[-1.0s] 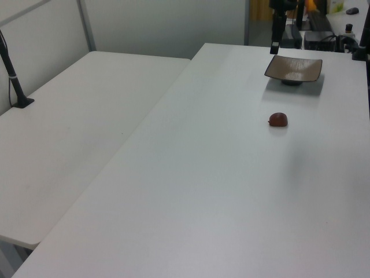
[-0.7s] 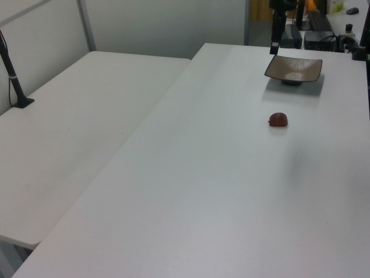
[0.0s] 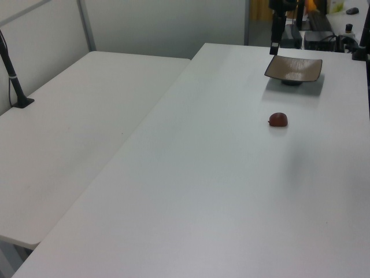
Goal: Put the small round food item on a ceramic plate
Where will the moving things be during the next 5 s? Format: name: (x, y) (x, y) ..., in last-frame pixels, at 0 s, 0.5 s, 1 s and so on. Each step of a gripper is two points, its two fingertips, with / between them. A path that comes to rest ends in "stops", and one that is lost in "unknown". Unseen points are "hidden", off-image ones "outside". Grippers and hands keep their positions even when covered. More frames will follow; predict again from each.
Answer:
small round reddish-brown food item: (278, 120) (278, 120) (278, 120) (278, 120) (278, 120) (278, 120) (278, 119) (276, 102) (276, 64) (284, 39) (290, 37)
gripper: (275, 46)/(274, 55) (267, 64)/(264, 74) (274, 78)/(273, 91) (278, 94)/(277, 109) (277, 103)/(277, 118) (279, 113)/(279, 128) (280, 120)/(280, 126) (278, 108)/(278, 112) (275, 67)/(275, 69) (284, 42)/(284, 44) (291, 40)/(291, 42)

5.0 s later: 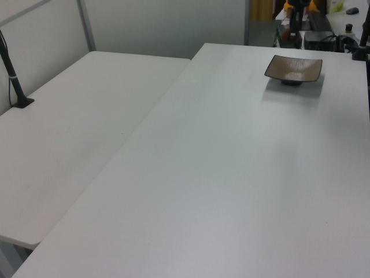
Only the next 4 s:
small round reddish-brown food item: (290, 36) (287, 51) (289, 64) (290, 71) stops
gripper: (291, 39)/(291, 42) (287, 53)/(288, 56) (290, 68)/(290, 71) (293, 71)/(293, 77) (290, 59)/(292, 70) (296, 23)/(296, 32) (295, 14)/(290, 18) (282, 32)/(276, 41) (277, 42)/(272, 53)

